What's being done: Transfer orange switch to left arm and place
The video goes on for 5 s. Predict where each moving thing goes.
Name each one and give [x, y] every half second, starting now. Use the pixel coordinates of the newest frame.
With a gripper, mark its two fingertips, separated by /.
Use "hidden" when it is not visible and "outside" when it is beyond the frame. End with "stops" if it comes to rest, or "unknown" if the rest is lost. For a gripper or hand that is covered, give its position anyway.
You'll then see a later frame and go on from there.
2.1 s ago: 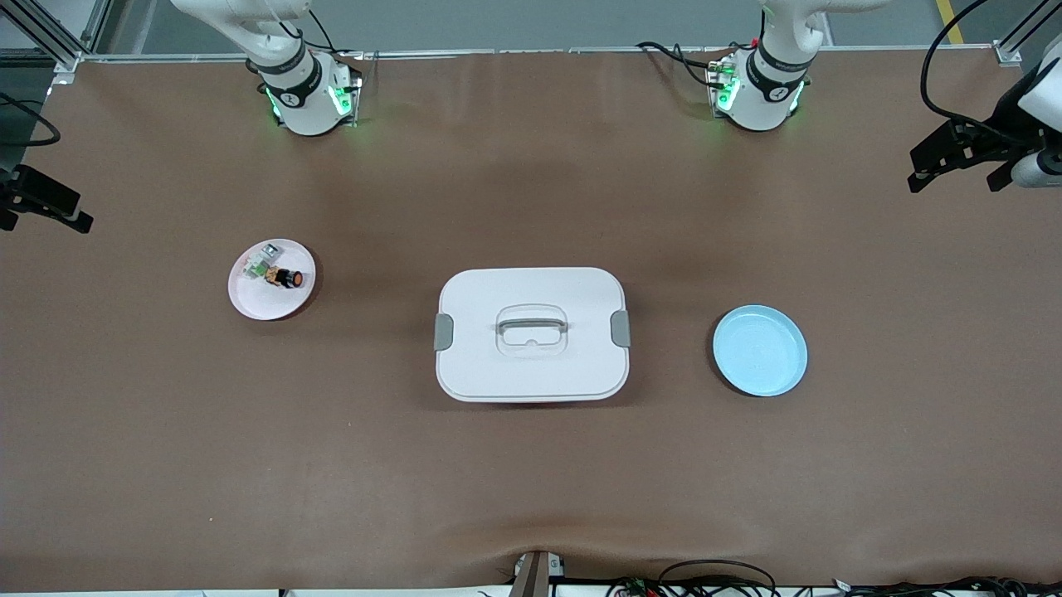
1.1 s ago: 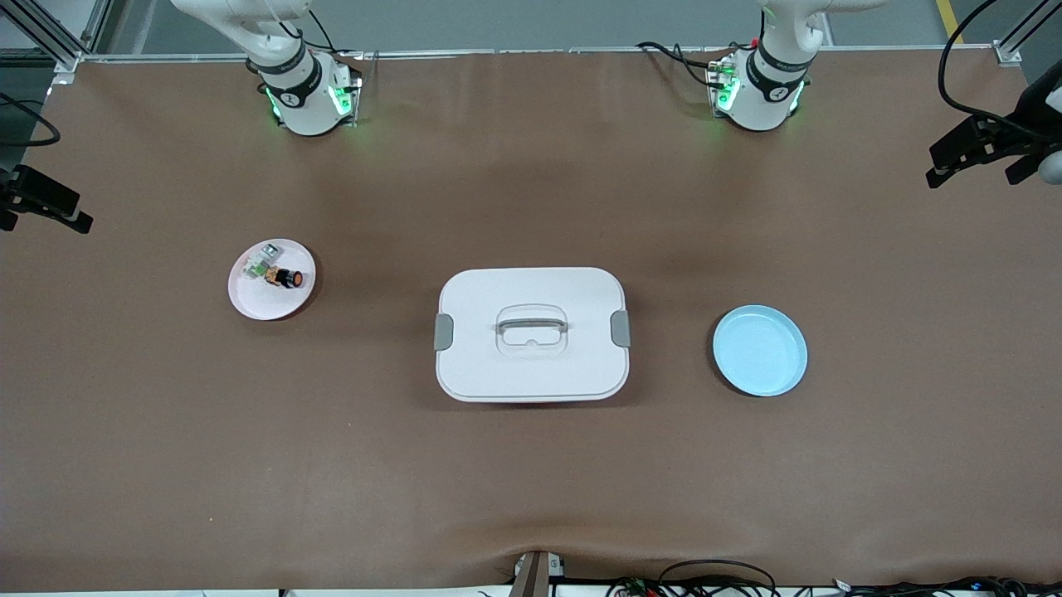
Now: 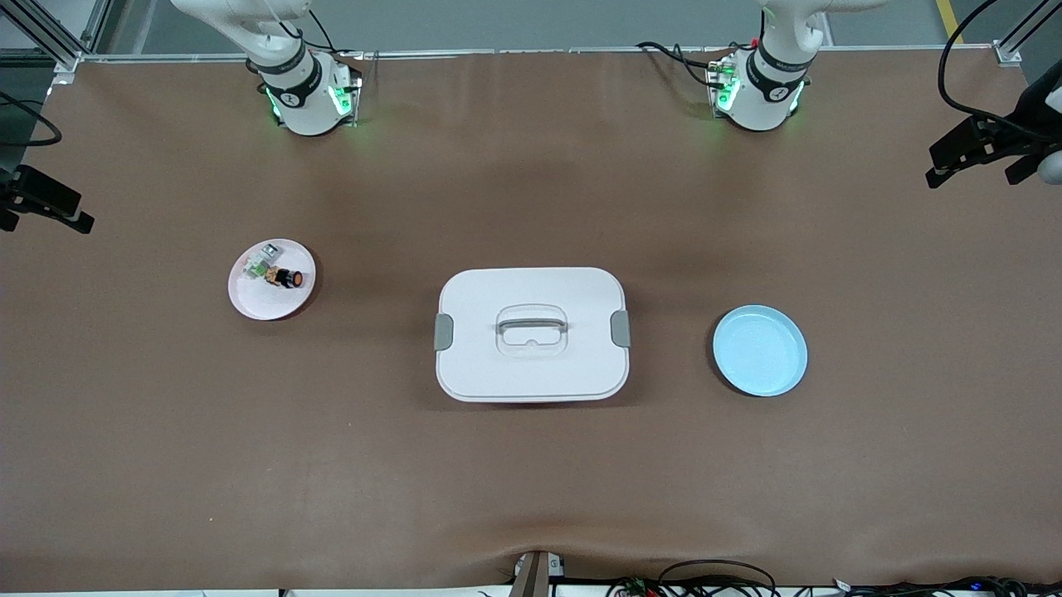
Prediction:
robot's left gripper: [932, 183]/[1006, 179] [934, 184]/[1007, 180] [933, 187]/[1006, 183] [933, 188]/[1006, 184] [941, 188]/[1013, 184] [945, 189]/[1018, 183] [945, 189]/[1018, 184] [916, 207]/[983, 196] [882, 225]/[941, 218] [822, 227]/[874, 206] [765, 229]/[813, 202]

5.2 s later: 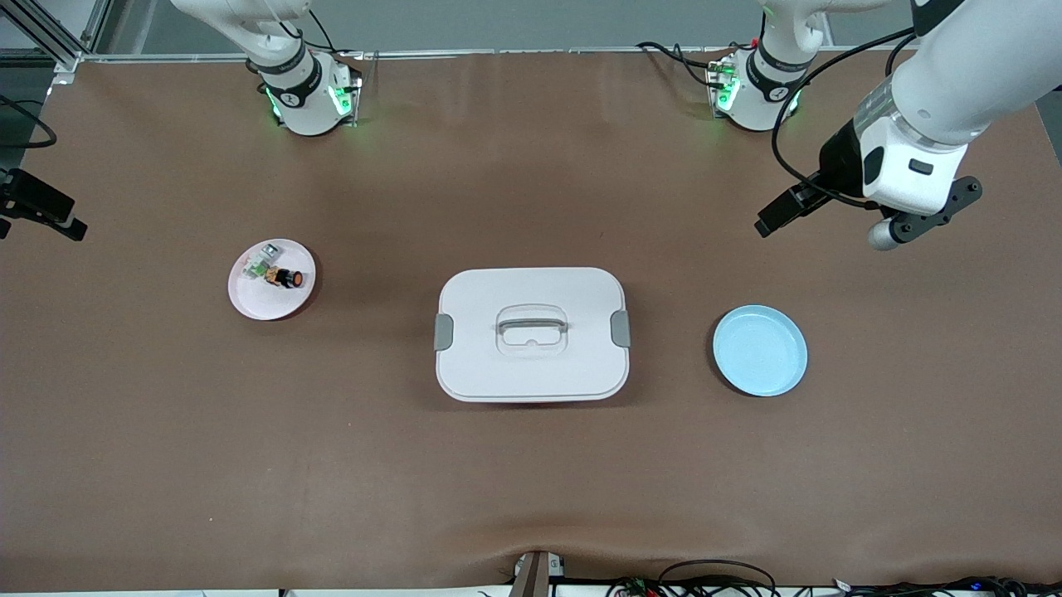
robot's left gripper: [762, 230]/[811, 203] [752, 243]/[803, 217] [756, 252]/[806, 225] [775, 259]/[823, 229] [804, 269]/[849, 236] [819, 273]/[862, 238] [816, 277]/[859, 242] stops
robot's right gripper: [9, 232]/[80, 234] [9, 232]/[80, 234] [8, 232]/[80, 234] [15, 234]/[85, 236] [13, 235]/[84, 238] [52, 242]/[117, 247] [145, 243]/[194, 255] [201, 239]/[240, 253] [228, 248]/[265, 262] [251, 267]/[288, 276] [258, 273]/[295, 279]

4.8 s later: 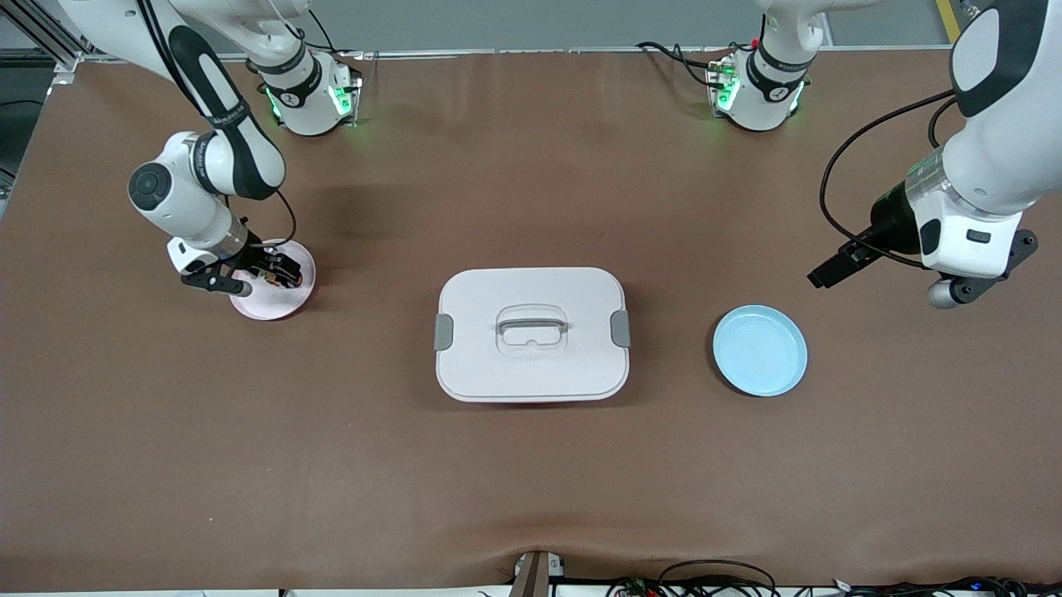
orange and black switch: [284, 279] [284, 279] [284, 279] [284, 279] [291, 268] [308, 257] [362, 246] [432, 242] [477, 244] [501, 237] [536, 231]
robot's left gripper: [815, 280]/[859, 247] [816, 280]/[860, 247] [815, 280]/[859, 248] [799, 278]/[840, 243] [771, 274]/[809, 236] [733, 266]/[768, 225] [685, 268]/[714, 222] [635, 261]/[656, 212] [591, 230]/[631, 196] [572, 203]/[623, 191] [535, 200]/[583, 201]
robot's right gripper: [256, 272]/[293, 278] [260, 273]/[297, 279] [262, 272]/[298, 278] [268, 274]/[296, 278] [277, 262]/[303, 269] [285, 244]/[308, 258] [364, 231]/[385, 254] [434, 230]/[454, 260] [476, 233]/[496, 264] [495, 228]/[510, 263] [534, 224]/[548, 260]

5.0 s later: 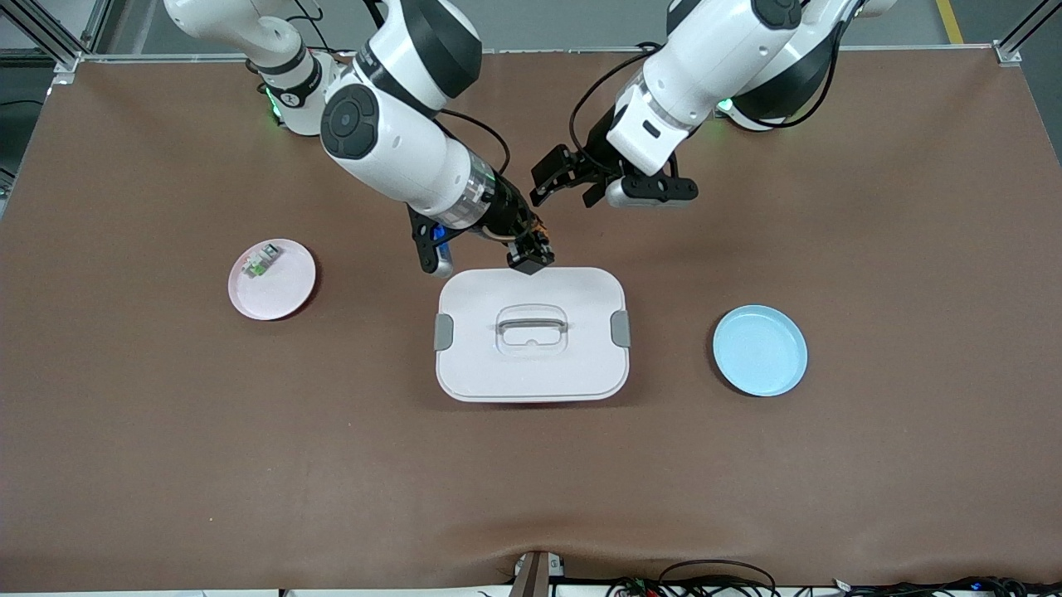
orange and black switch: [538, 231] [543, 219] [551, 214] [563, 212] [573, 212] [641, 262] [702, 279] [760, 290] [818, 302] [802, 321] [766, 329]
robot's left gripper: [535, 200]/[583, 201] [542, 206]/[588, 211] [539, 215]/[578, 220] [544, 223]/[572, 226] [553, 228]/[570, 231] [614, 253]/[632, 257] [698, 270]/[718, 275] [760, 279]/[781, 287] [820, 290]/[837, 303] [803, 314]/[815, 330] [771, 318]/[778, 334]
robot's right gripper: [535, 224]/[548, 260] [540, 208]/[554, 246] [551, 200]/[564, 238] [570, 203]/[582, 243] [577, 207]/[589, 248] [577, 208]/[590, 262] [531, 230]/[554, 279] [461, 246]/[495, 287] [348, 234]/[395, 262] [249, 235]/[304, 251] [171, 248]/[230, 252]

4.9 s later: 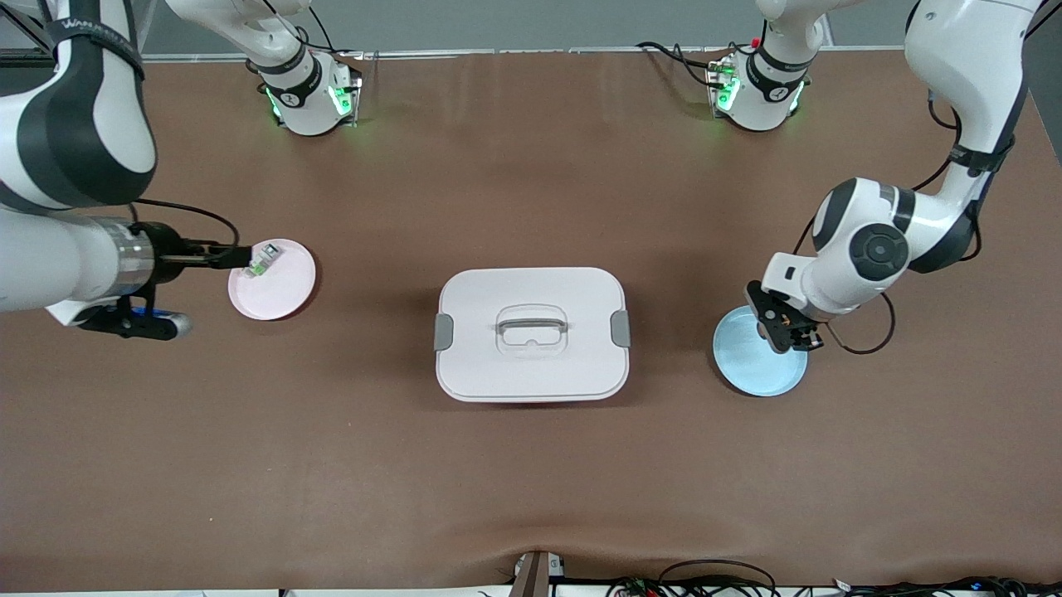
robot's left gripper: [775, 318]/[783, 334] [764, 323]/[769, 338] [763, 331]/[768, 348] [777, 335]/[800, 375] [802, 339]/[850, 374] [832, 330]/[893, 340] [874, 293]/[941, 290] [906, 223]/[981, 216] [901, 188]/[974, 182] [902, 176]/[974, 171] [900, 175]/[972, 172]
robot's right gripper: [191, 244]/[248, 251] [137, 252]/[196, 252] [111, 255]/[174, 257] [76, 247]/[142, 257] [36, 227]/[113, 226] [20, 231]/[91, 218] [22, 231]/[92, 217] [13, 225]/[87, 209] [27, 235]/[101, 217] [29, 219]/[102, 204] [7, 213]/[79, 203]

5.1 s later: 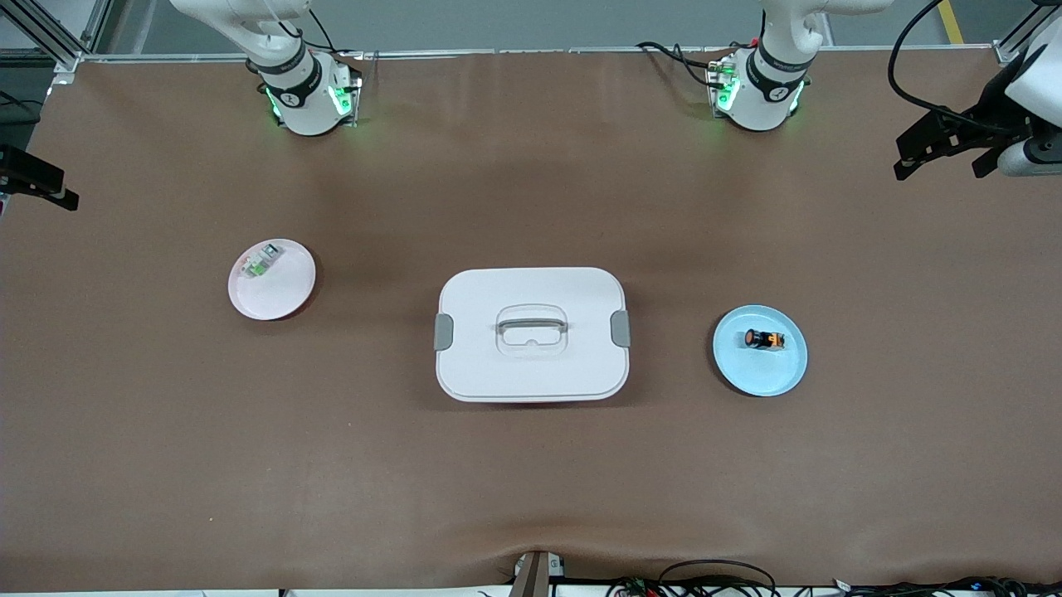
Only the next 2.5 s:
robot's right gripper: [3, 210]/[74, 204] [0, 203]/[69, 205] [14, 193]/[81, 195] [4, 189]/[79, 190] stops

